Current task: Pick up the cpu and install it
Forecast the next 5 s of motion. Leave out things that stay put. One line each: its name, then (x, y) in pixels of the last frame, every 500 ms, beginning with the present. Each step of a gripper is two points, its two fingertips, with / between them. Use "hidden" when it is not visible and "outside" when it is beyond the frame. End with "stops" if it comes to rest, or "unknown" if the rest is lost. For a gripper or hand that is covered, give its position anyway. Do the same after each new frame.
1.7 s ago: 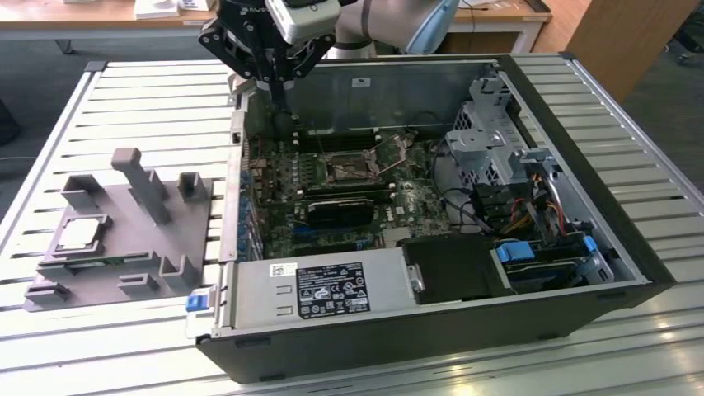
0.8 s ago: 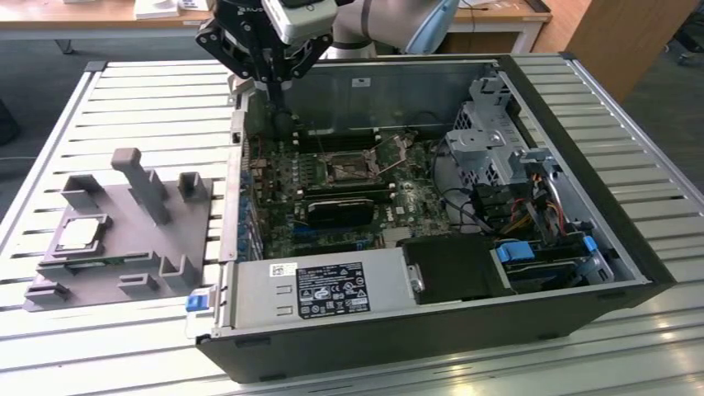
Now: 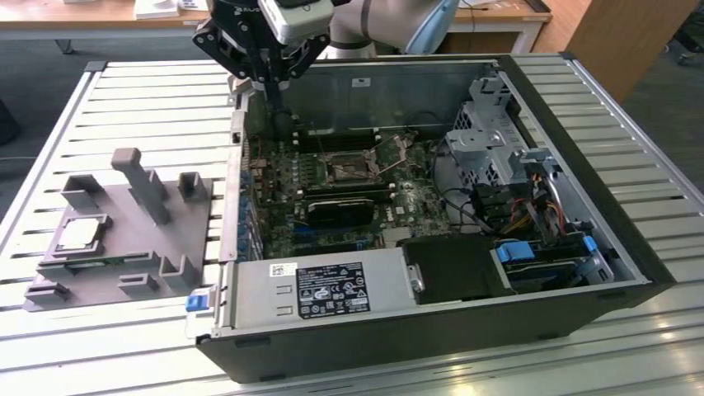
gripper: (279, 122)/(278, 122) (277, 122)/(277, 122) (276, 122)/(275, 122) (274, 123)/(273, 123) (272, 123)/(272, 123) (271, 123)/(270, 123) (269, 123)/(269, 123) (268, 123)/(267, 123) stops

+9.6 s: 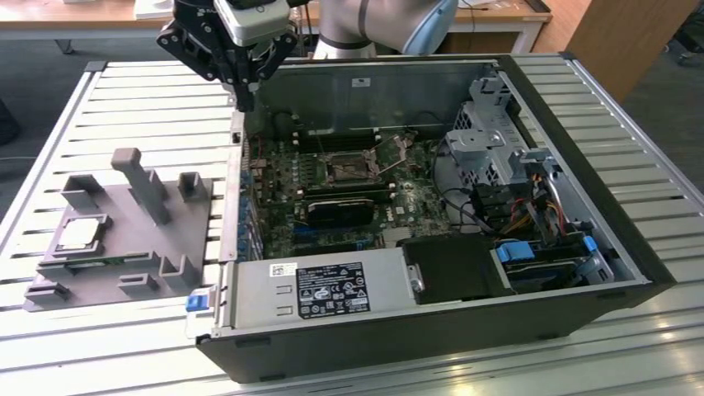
gripper: (251, 124)/(251, 124) (250, 125)/(249, 125) (248, 125)/(248, 125) (247, 125)/(246, 125) (245, 125)/(244, 125) (243, 125)/(242, 125) (240, 125)/(240, 126) (238, 126)/(237, 126) (235, 126)/(235, 126) stops

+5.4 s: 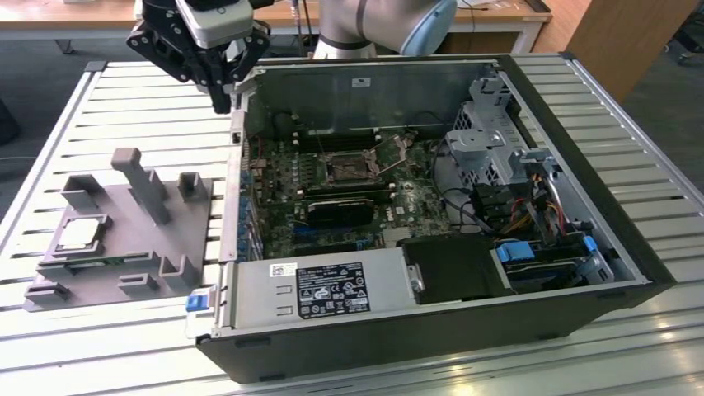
gripper: (229, 127)/(228, 127) (225, 127)/(225, 127) (221, 127)/(221, 127) (216, 128)/(216, 128) (208, 128)/(207, 128) (199, 129)/(198, 129) (190, 130)/(190, 130) (179, 131)/(179, 131) (164, 133)/(163, 133) (147, 135)/(146, 135) (132, 136)/(131, 136)

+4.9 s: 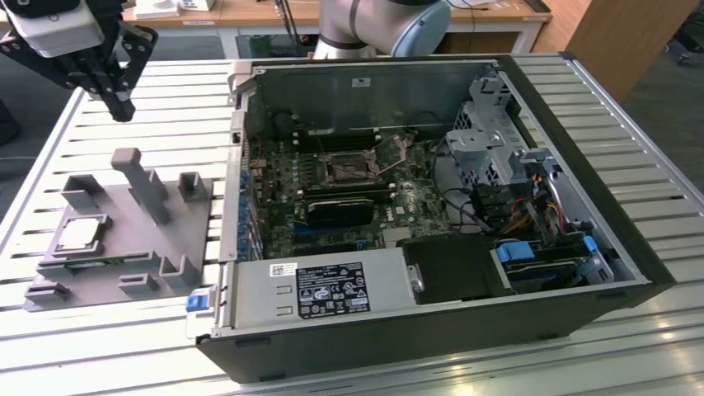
gripper: (135, 136)/(134, 136) (121, 137)/(120, 137) (109, 139)/(109, 139) (99, 140)/(99, 140) (89, 141)/(88, 141) (76, 143)/(76, 143) (64, 144)/(64, 144) (52, 146)/(52, 146) (41, 148)/(40, 148) (29, 149)/(28, 149) (19, 151)/(18, 151)

